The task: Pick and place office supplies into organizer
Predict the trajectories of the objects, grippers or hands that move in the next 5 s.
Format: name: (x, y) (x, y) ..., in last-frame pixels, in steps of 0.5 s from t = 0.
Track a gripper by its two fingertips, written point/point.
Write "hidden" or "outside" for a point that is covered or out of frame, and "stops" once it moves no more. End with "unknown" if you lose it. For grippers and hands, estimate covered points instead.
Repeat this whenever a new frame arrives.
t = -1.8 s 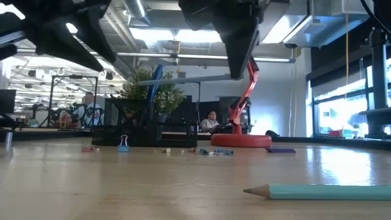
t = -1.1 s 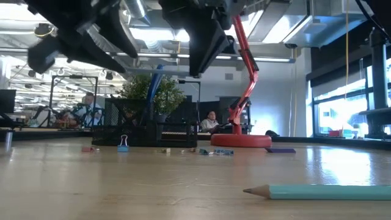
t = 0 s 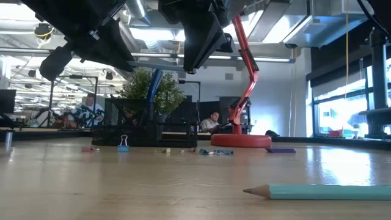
blue-grey pencil: (161, 67) (159, 68) (131, 65) (129, 48) (128, 31) (128, 19) (134, 29) (140, 39) (143, 50) (143, 58) (143, 66)
robot's left gripper: (136, 68)/(134, 71) (133, 73)/(132, 74) (119, 71)/(118, 72) (121, 29)/(120, 29) (130, 21)/(129, 21) (133, 25)/(132, 24) (140, 39)/(140, 39) (139, 59)/(139, 58) (142, 68)/(142, 68) (141, 74)/(141, 73) (141, 81)/(141, 81)
robot's right gripper: (189, 71)/(190, 72) (188, 66)/(190, 70) (182, 52)/(186, 57) outside outside (211, 8)/(210, 14) (254, 18)/(251, 24) (257, 15)/(254, 22) (257, 17)/(254, 23) stops

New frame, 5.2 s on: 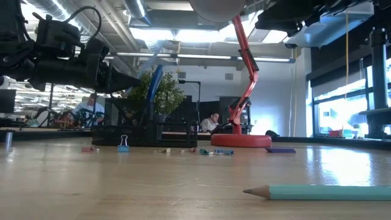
blue-grey pencil: (144, 70) (142, 81) (142, 82) (135, 103) (131, 116) stops
robot's left gripper: (141, 83)/(141, 83) (139, 94)/(139, 93) (139, 95)/(139, 95) (139, 96)/(139, 96) (139, 96)/(139, 95) (141, 80)/(141, 80) (139, 33)/(136, 31) (165, 21)/(162, 19) (161, 50)/(157, 48) (165, 60)/(162, 57) (165, 63)/(162, 60)
robot's right gripper: (257, 19)/(255, 25) (257, 20)/(255, 26) (257, 20)/(255, 26) (258, 20)/(255, 26) (258, 21)/(255, 26) (258, 23)/(256, 28) (258, 23)/(256, 28) (259, 24)/(257, 30) (302, 41)/(288, 50) outside outside

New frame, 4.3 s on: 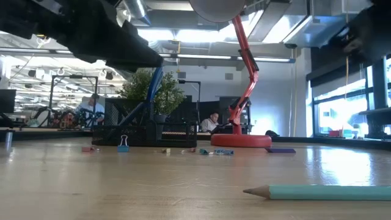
mint green pencil: (333, 192) (333, 192) (333, 192) (333, 192) (333, 192) (333, 192) (334, 193) (333, 191) (328, 184) (318, 158) (299, 118)
robot's left gripper: (162, 63)/(157, 60) (166, 62)/(163, 59) (162, 71)/(158, 69) (161, 73)/(157, 71) (161, 74)/(157, 71) (161, 74)/(157, 71) (160, 74)/(157, 72) (160, 75)/(157, 73) (160, 75)/(157, 73) (165, 68)/(162, 66) (190, 22)/(183, 20)
robot's right gripper: outside/(375, 53) outside outside outside outside outside outside outside outside outside outside

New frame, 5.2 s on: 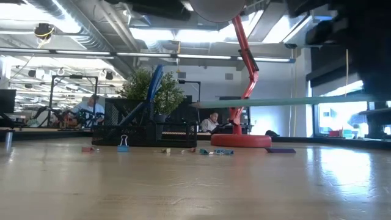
mint green pencil: (289, 101) (254, 103) (246, 99) hidden hidden hidden hidden hidden (125, 5) (116, 8) (149, 15)
robot's left gripper: (190, 18)/(184, 13) (210, 63)/(207, 68) (215, 70)/(213, 81) (180, 24)/(175, 37) outside/(177, 8) outside/(177, 4) outside (180, 3)/(180, 4) (172, 11)/(171, 11) outside (166, 15)/(166, 15)
robot's right gripper: (390, 97)/(389, 97) (325, 102)/(325, 102) (308, 102)/(308, 102) (288, 75)/(288, 75) outside outside outside outside (255, 6)/(249, 21) outside/(243, 7) (286, 26)/(272, 36)

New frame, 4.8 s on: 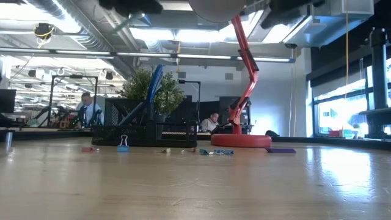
mint green pencil: (139, 13) (163, 18) (147, 48) (148, 60) (151, 75) (152, 82) (149, 85) (142, 93) (134, 108) (131, 114) (129, 113)
robot's left gripper: (162, 9)/(162, 9) (170, 23)/(170, 23) (156, 50)/(156, 49) (156, 59)/(156, 58) (164, 68)/(164, 67) (164, 79)/(165, 79) (160, 86)/(160, 85) (153, 90)/(153, 90) (153, 91)/(153, 90) (154, 89)/(154, 88) (154, 88)/(154, 88)
robot's right gripper: (275, 12)/(262, 26) (290, 35)/(276, 43) (279, 35)/(270, 43) (273, 39)/(266, 47) (272, 42)/(265, 49) (272, 42)/(265, 49) (272, 41)/(265, 49) (269, 45)/(263, 51) stops

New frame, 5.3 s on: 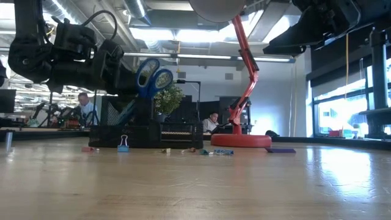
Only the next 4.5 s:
blue sticky note pad: hidden hidden hidden hidden hidden hidden hidden hidden (32, 160) (147, 157)
robot's left gripper: (154, 86)/(152, 83) (155, 66)/(154, 63) (141, 18)/(132, 10) (157, 24)/(144, 15) (122, 13)/outside outside outside outside outside (135, 160)/(135, 160)
robot's right gripper: (269, 45)/(263, 52) (269, 45)/(263, 52) (269, 45)/(263, 52) (269, 45)/(263, 52) (271, 50)/(265, 56) (274, 56)/(269, 63) (274, 55)/(268, 62) (274, 56)/(268, 62) (274, 56)/(268, 62) (284, 65)/(272, 72)

